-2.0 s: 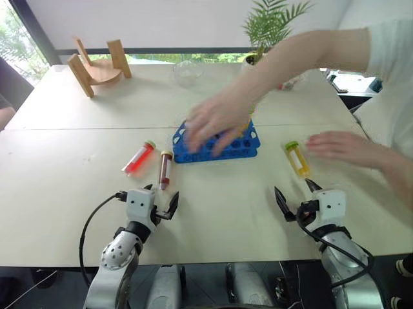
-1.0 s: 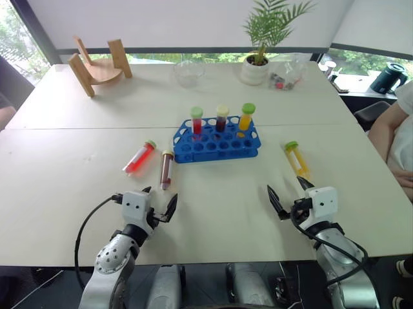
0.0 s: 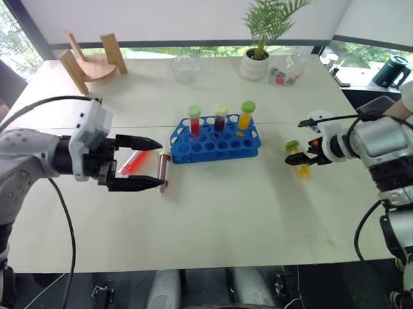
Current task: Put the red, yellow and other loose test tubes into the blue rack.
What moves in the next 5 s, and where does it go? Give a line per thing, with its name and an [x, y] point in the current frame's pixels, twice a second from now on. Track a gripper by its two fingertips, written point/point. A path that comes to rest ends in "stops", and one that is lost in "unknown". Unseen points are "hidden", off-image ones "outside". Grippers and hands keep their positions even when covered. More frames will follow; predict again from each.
yellow test tube with green cap: [297, 160] [300, 155] [256, 106] [254, 105] [249, 114] [246, 121] [247, 122] [245, 125] [247, 134] [251, 135] [253, 135]
left gripper: [163, 146]/[165, 182] [162, 144]/[164, 181] [154, 138]/[162, 172] [155, 135]/[165, 169] [157, 133]/[167, 167] [159, 131]/[169, 165] [160, 129]/[170, 164] [160, 128]/[170, 164] [157, 140]/[170, 167] [154, 155]/[169, 172] [155, 161]/[171, 172]
right gripper: [285, 161]/[302, 144] [289, 154]/[299, 145] [247, 97]/[265, 93] [245, 97]/[263, 95] [241, 107]/[258, 104] [238, 114]/[254, 111] [239, 115]/[256, 113] [237, 119]/[253, 117] [236, 141]/[252, 122] [243, 163]/[250, 129] [245, 171]/[249, 131]

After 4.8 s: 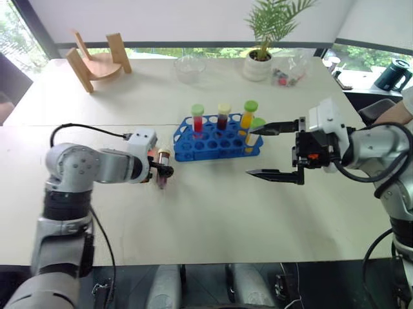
dark brown test tube with cream cap: [163, 169] [157, 169] [155, 163] [200, 124] [223, 120] [227, 122] [228, 124] [229, 126] [228, 129] [226, 134] [224, 137]
left gripper: [156, 160]/[173, 172] [154, 163]/[167, 171] [159, 154]/[167, 159] [198, 112]/[212, 118] [220, 107]/[234, 114] [224, 111]/[238, 117] [226, 113]/[239, 119] [227, 115]/[240, 121] [217, 116]/[233, 129] [204, 118]/[222, 139] [166, 97]/[190, 117]
right gripper: [246, 172]/[249, 132] [244, 170]/[248, 131] [247, 166]/[255, 130] [248, 169]/[262, 137] [250, 167]/[267, 136] [251, 165]/[269, 134] [251, 164]/[270, 133] [251, 162]/[271, 132] [249, 162]/[269, 132] [248, 163]/[267, 132] [244, 164]/[261, 133]

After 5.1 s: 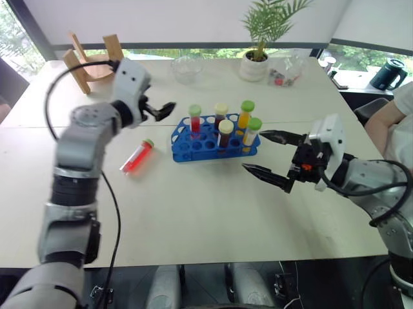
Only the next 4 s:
red test tube with green cap: [137, 157] [140, 156] [145, 153] [168, 133] [185, 129] [203, 126] [203, 130] [202, 134] [201, 139]
left gripper: [150, 87]/[176, 103] [145, 132]/[163, 145] [147, 148]/[157, 155] [169, 128]/[177, 134] [184, 124]/[194, 130] [198, 119]/[211, 126] [195, 124]/[210, 133] [188, 130]/[205, 144] [182, 136]/[201, 154]
right gripper: [242, 164]/[259, 133] [242, 162]/[257, 131] [243, 161]/[259, 129] [245, 161]/[262, 128] [245, 159]/[262, 127] stops

